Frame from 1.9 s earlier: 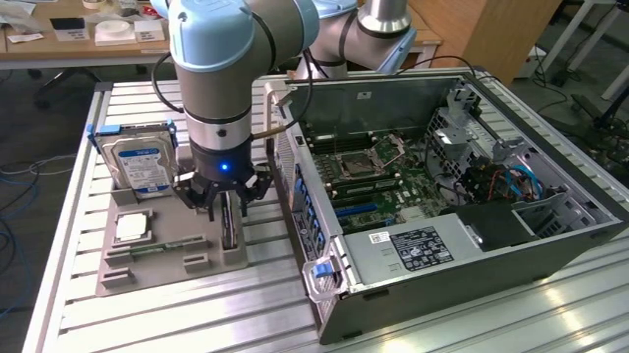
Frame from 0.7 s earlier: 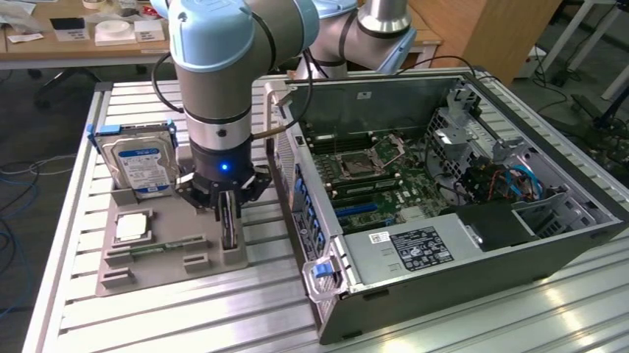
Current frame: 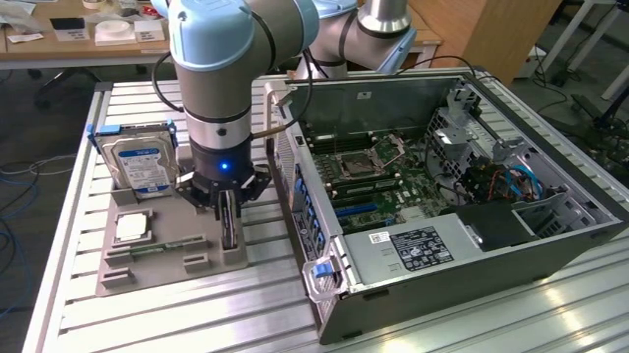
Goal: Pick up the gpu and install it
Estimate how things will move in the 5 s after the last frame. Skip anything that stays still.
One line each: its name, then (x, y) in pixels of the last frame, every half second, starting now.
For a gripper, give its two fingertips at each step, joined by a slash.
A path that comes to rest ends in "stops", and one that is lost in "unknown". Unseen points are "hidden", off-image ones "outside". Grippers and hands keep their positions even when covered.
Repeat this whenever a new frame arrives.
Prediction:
gripper: (236, 214)/(218, 217) (236, 213)/(218, 216) (236, 213)/(217, 215) (236, 213)/(218, 215) (233, 213)/(220, 215) (232, 213)/(221, 215) (232, 213)/(221, 215) (232, 212)/(221, 214) (232, 208)/(220, 209) (231, 203)/(219, 204) (231, 201)/(219, 202)

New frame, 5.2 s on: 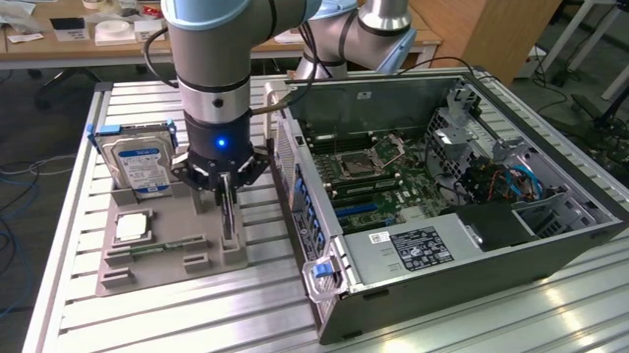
graphics card: (227, 205) (227, 204) (226, 201) (226, 198) (225, 195) (225, 192) (224, 188) (224, 185) (224, 182) (223, 179) (223, 176)
gripper: (231, 201)/(219, 202) (231, 200)/(219, 202) (231, 198)/(219, 199) (230, 194)/(218, 196) (230, 191)/(217, 192) (229, 188)/(217, 189) (229, 185)/(216, 186) (229, 182)/(216, 183) (228, 179)/(216, 181) (228, 177)/(215, 178) (228, 174)/(215, 175)

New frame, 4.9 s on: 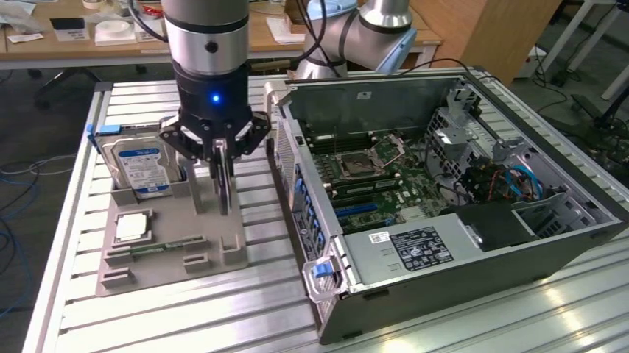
graphics card: (223, 176) (223, 174) (222, 172) (222, 170) (222, 166) (221, 162) (221, 157) (220, 153) (218, 144) (217, 134) (216, 130)
gripper: (228, 175)/(215, 176) (228, 172)/(214, 174) (227, 171)/(214, 172) (227, 169)/(214, 170) (227, 165)/(213, 166) (226, 161)/(213, 163) (226, 158)/(212, 159) (225, 153)/(211, 155) (224, 145)/(210, 146) (223, 135)/(208, 136) (223, 130)/(208, 132)

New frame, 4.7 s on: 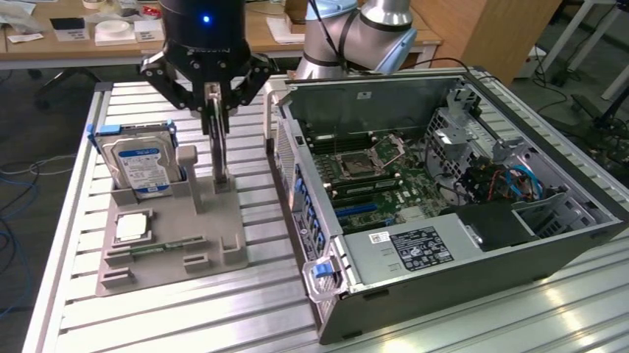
graphics card: (216, 130) (216, 129) (219, 127) (225, 123) (231, 119) (237, 115) (243, 111) (249, 111) (256, 110) (263, 110) (270, 110)
gripper: (223, 132)/(208, 133) (223, 130)/(208, 131) (223, 128)/(208, 129) (223, 124)/(208, 125) (222, 117)/(207, 118) (239, 115)/(224, 116) (246, 115)/(231, 116) (252, 114)/(238, 115) (258, 114)/(244, 115) (264, 114)/(250, 115) (270, 114)/(256, 115)

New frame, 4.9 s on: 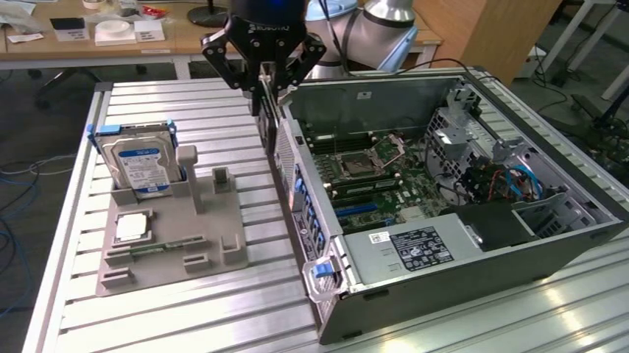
graphics card: (268, 110) (277, 110) (284, 109) (291, 109) (298, 109) (305, 108) (312, 108) (319, 108) (327, 108) (335, 108) (342, 107)
gripper: (269, 114)/(255, 115) (277, 113)/(263, 114) (284, 113)/(270, 114) (290, 113)/(276, 114) (296, 112)/(283, 113) (302, 112)/(289, 113) (308, 111)/(295, 112) (315, 111)/(302, 112) (322, 111)/(310, 112) (330, 110)/(317, 111) (337, 109)/(325, 110)

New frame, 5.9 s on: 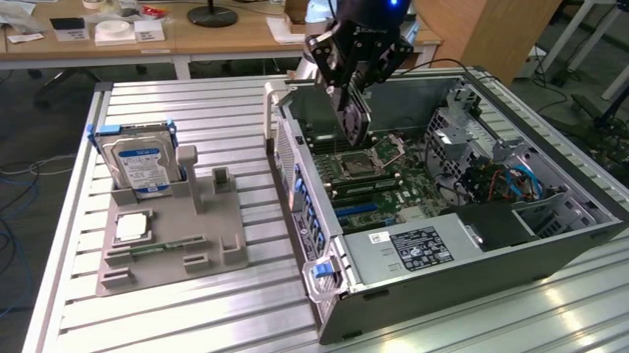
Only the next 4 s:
graphics card: (355, 107) (362, 107) (367, 107) (372, 106) (375, 106) (378, 106) (381, 106) stops
gripper: (349, 109)/(337, 110) (356, 108)/(344, 109) (362, 108)/(350, 109) (366, 108)/(354, 109) (369, 108)/(357, 109) (372, 107)/(361, 108) (375, 107)/(364, 108) stops

